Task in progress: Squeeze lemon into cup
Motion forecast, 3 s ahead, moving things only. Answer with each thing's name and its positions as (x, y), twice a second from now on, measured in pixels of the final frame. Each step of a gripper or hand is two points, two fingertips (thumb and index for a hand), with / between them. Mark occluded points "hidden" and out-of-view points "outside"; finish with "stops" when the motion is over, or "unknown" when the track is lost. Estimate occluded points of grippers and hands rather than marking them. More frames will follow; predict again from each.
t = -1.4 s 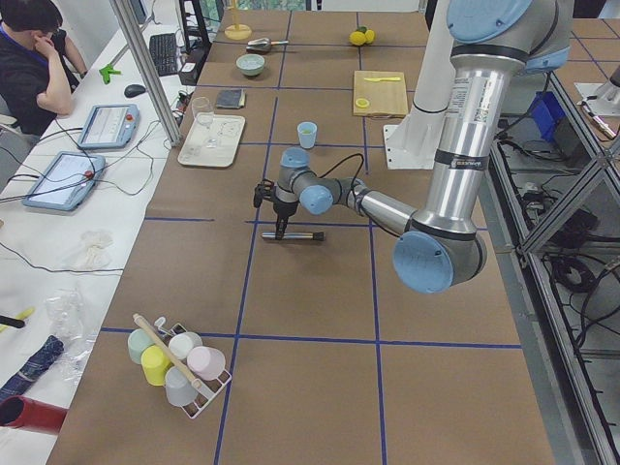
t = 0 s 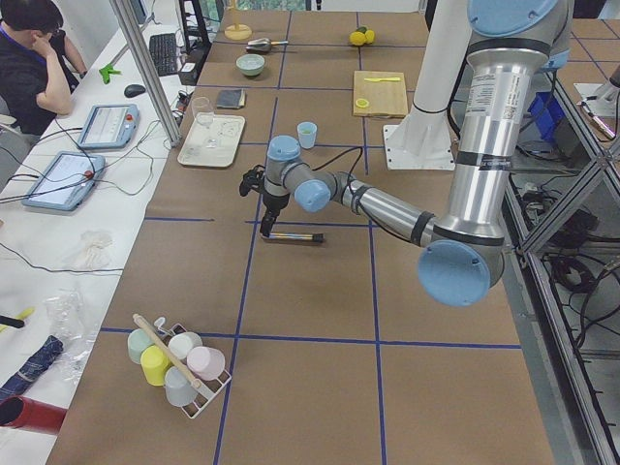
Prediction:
seated person's hand: (37, 39)/(45, 34) (37, 39)/(45, 34) (40, 39)/(47, 34) (52, 38)/(58, 36) (63, 38)/(68, 38) (70, 38)/(74, 40) (69, 38)/(73, 40)
robot's left gripper: (258, 248)/(270, 228) (241, 312)/(260, 287) (266, 359)/(282, 325) (270, 358)/(286, 323) (268, 354)/(285, 320) stops

